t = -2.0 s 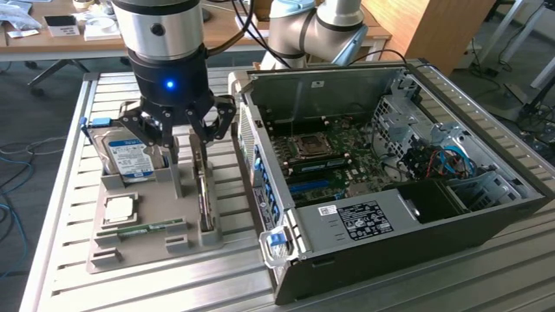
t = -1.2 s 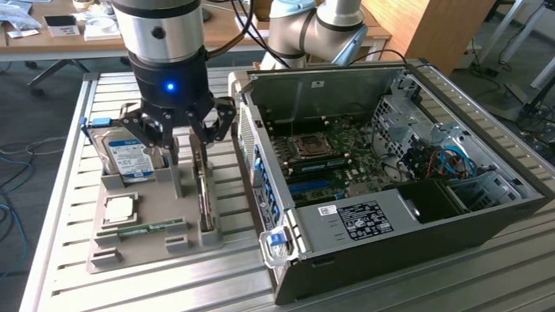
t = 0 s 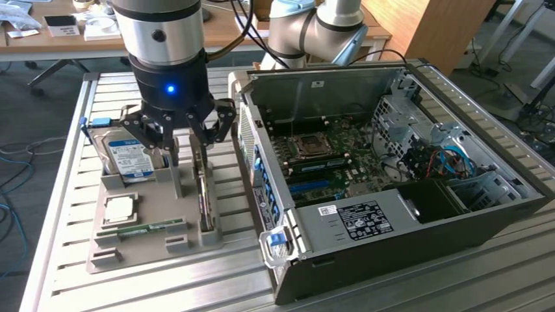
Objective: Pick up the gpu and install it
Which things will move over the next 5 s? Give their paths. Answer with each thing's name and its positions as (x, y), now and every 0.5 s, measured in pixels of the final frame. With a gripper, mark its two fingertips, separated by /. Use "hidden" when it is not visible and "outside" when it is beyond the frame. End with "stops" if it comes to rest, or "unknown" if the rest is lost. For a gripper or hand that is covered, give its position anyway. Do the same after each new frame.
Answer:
gripper: (204, 159)/(177, 162) (204, 159)/(177, 162) (204, 160)/(178, 163) (204, 163)/(178, 166) (204, 165)/(178, 167) (204, 165)/(179, 167) (204, 165)/(179, 167) (204, 165)/(179, 168) (205, 168)/(179, 171) stops

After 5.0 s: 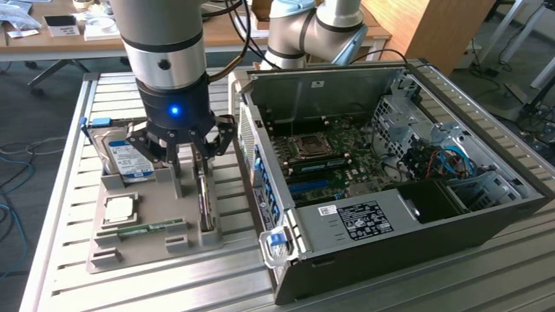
gripper: (205, 171)/(180, 174) (205, 171)/(180, 174) (205, 172)/(180, 175) (206, 175)/(181, 177) (206, 177)/(181, 180) (206, 177)/(181, 180) (208, 177)/(184, 180) (209, 180)/(185, 183) (209, 181)/(185, 184) stops

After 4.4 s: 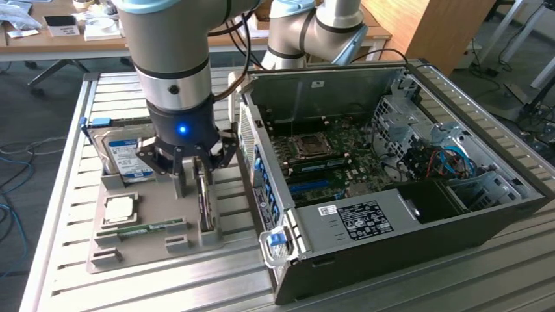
gripper: (209, 181)/(185, 184) (210, 184)/(186, 187) (210, 186)/(187, 188) (211, 187)/(188, 189) (211, 188)/(188, 191) stops

